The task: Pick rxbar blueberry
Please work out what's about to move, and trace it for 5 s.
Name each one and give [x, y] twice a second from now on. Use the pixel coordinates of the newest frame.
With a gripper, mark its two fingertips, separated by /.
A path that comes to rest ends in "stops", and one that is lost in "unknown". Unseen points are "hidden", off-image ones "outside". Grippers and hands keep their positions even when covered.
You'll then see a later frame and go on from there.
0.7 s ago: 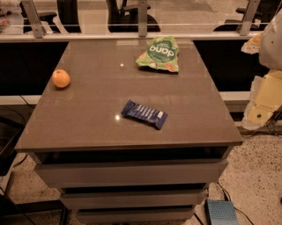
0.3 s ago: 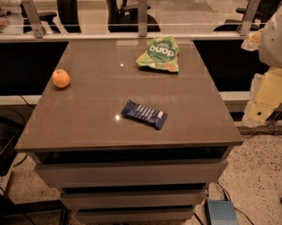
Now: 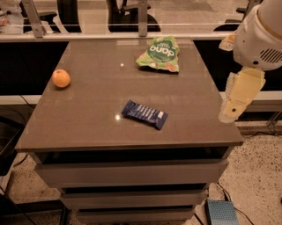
dark blue snack bar: [145, 115] [145, 115] [145, 115] [145, 115] [145, 115] [145, 115] [145, 115] [147, 115] [149, 110] [150, 100] [149, 85]
robot gripper: [225, 120]/[221, 47] [186, 122]/[187, 56] [159, 130]/[164, 69] [141, 138]/[148, 81] [131, 139]/[141, 88] [132, 136]/[140, 92] [132, 129]/[137, 101] [133, 123]/[136, 106] [134, 116]/[136, 103] [135, 107]/[136, 92] [134, 90]/[135, 76]

